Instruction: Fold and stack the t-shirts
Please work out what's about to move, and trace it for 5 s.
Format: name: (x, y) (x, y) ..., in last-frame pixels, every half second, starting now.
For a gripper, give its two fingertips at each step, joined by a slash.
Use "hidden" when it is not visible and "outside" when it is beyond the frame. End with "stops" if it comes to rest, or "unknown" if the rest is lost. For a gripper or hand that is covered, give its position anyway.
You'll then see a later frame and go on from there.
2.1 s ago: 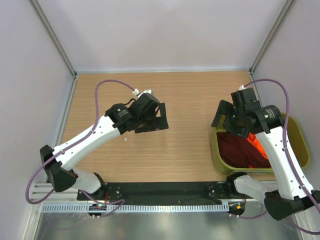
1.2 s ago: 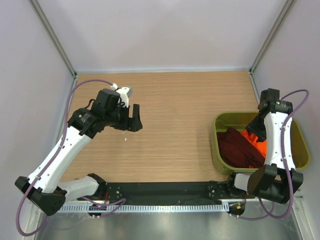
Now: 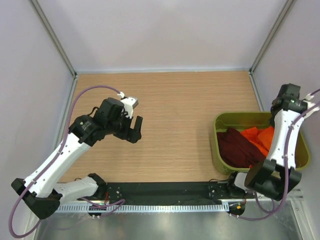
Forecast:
orange t-shirt: (264, 143) (257, 110) (206, 123) (196, 148) (198, 149) (198, 138) (190, 96) (145, 107) (138, 124) (136, 133) (135, 136)
robot's left gripper: (127, 130)/(141, 136) (123, 123)/(139, 127) (100, 124)/(116, 118) (115, 122)/(130, 115) (122, 115)/(138, 110) (118, 114)/(134, 109) (103, 105)/(120, 99) (82, 105)/(100, 98) (101, 114)/(118, 109) (127, 131)/(141, 127) (132, 129)/(142, 126)
robot's right gripper: (280, 132)/(280, 132) (265, 52)/(265, 52) (144, 118)/(145, 118) (174, 124)/(190, 124) (181, 148)/(195, 144) (188, 144)/(188, 144) (181, 57)/(181, 57) (140, 78)/(141, 78) (157, 121)/(168, 118) (160, 129)/(171, 129) (157, 130)/(166, 131)

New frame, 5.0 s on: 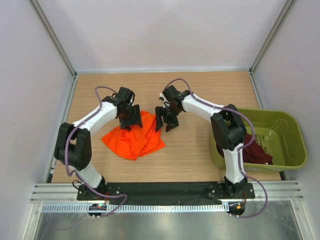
orange t-shirt: (135, 136) (136, 135) (143, 123) (153, 109) (158, 126) (157, 126) (146, 127) stops
robot's left gripper: (132, 129)/(142, 126) (137, 125)/(137, 125) (133, 72)/(133, 72) (102, 109)/(110, 106) (113, 131)/(123, 124) (124, 130)/(135, 122) (96, 132)/(105, 123) (120, 116)/(131, 111) (140, 125)/(150, 124) (141, 125)/(147, 125) (140, 127)/(146, 126)
robot's right gripper: (157, 131)/(166, 131) (158, 128)/(158, 128) (172, 82)/(172, 82) (158, 142)/(162, 139) (169, 126)/(181, 123) (173, 129)/(183, 128) (176, 123)/(187, 122) (185, 134)/(194, 133) (187, 131)/(197, 130) (190, 135)/(200, 134) (190, 135)/(200, 134)

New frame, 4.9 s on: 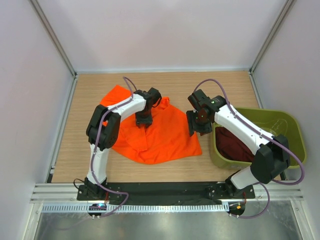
orange t-shirt: (146, 127) (145, 127) (145, 127) (142, 126) (137, 123) (138, 124) (138, 124) (135, 120) (126, 108) (136, 106) (105, 131)
robot's left gripper: (140, 127)/(146, 126) (142, 126)/(143, 126) (121, 127)/(121, 127) (105, 137)/(105, 137) (88, 133)/(88, 133) (93, 132)/(93, 132) (93, 132)/(93, 132) (93, 130)/(93, 130) (82, 89)/(82, 89) (40, 69)/(40, 69) (31, 49)/(31, 49)
robot's right gripper: (190, 135)/(200, 134) (190, 135)/(200, 134) (188, 140)/(196, 139) (173, 147)/(178, 145) (167, 141)/(176, 137) (183, 155)/(189, 153) (182, 157)/(189, 155) (185, 154)/(185, 154) (178, 110)/(178, 110) (199, 98)/(199, 98) (184, 105)/(184, 105)

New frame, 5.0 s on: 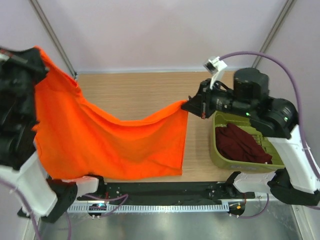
orange t-shirt: (102, 134) (135, 100) (110, 91) (122, 112) (142, 123) (148, 115) (148, 116) (148, 118) stops
robot's left gripper: (38, 45)/(38, 45) (66, 35)/(66, 35) (27, 49)/(27, 49) (34, 39)/(34, 39) (110, 57)/(110, 57) (115, 62)/(115, 62) (115, 75)/(115, 75) (112, 85)/(112, 85) (111, 96)/(111, 96) (111, 105)/(111, 105) (101, 92)/(106, 88)
robot's right gripper: (182, 104)/(182, 104) (192, 83)/(192, 83) (199, 89)/(200, 89) (193, 91)/(193, 91) (196, 100)/(196, 100) (194, 96)/(194, 96) (197, 95)/(197, 95) (199, 102)/(199, 102) (198, 107)/(198, 107) (199, 109)/(199, 109) (196, 102)/(202, 102)

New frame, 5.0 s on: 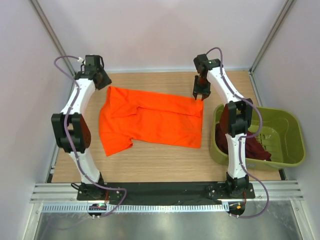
orange t-shirt: (148, 119) (148, 119) (145, 119) (145, 119) (145, 119) (143, 118) (138, 116) stops
maroon t-shirt: (241, 143) (240, 140) (239, 136) stops
robot's left gripper: (106, 86)/(109, 83) (118, 99)/(121, 96) (108, 102)/(112, 98) (105, 84)/(107, 81) (109, 90)/(109, 90) (102, 94)/(103, 93) (96, 94)/(100, 89) (83, 95)/(90, 89) (93, 156)/(99, 147) (97, 153)/(101, 148) (96, 148)/(100, 143)
robot's right gripper: (196, 99)/(201, 100) (194, 101)/(196, 101) (189, 101)/(192, 102) (184, 101)/(190, 102) (186, 98)/(187, 98) (185, 99)/(186, 99) (182, 93)/(185, 93) (168, 100)/(176, 99) (170, 132)/(179, 130) (174, 135)/(183, 133) (177, 135)/(185, 133)

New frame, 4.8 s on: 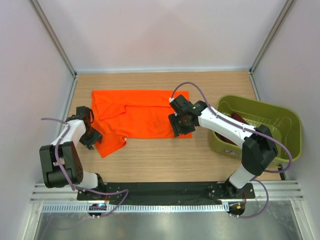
orange t-shirt: (138, 116) (138, 116) (138, 117) (137, 117) (137, 118) (137, 121) (136, 118) (137, 113) (138, 111) stops
robot's left gripper: (95, 149)/(100, 143) (97, 148)/(99, 145) (98, 147)/(98, 147) (96, 146)/(96, 146) (95, 146)/(95, 146) (92, 147)/(92, 147) (90, 125)/(90, 125) (92, 112)/(92, 112) (95, 107)/(95, 107) (96, 103)/(96, 103) (94, 98)/(97, 96)
robot's right gripper: (175, 136)/(184, 133) (180, 133)/(189, 131) (188, 134)/(195, 132) (186, 137)/(192, 135) (187, 138)/(187, 138) (191, 142)/(191, 142) (186, 130)/(186, 130) (188, 123)/(188, 123) (185, 117)/(185, 117) (186, 114)/(186, 114) (184, 109)/(189, 109)

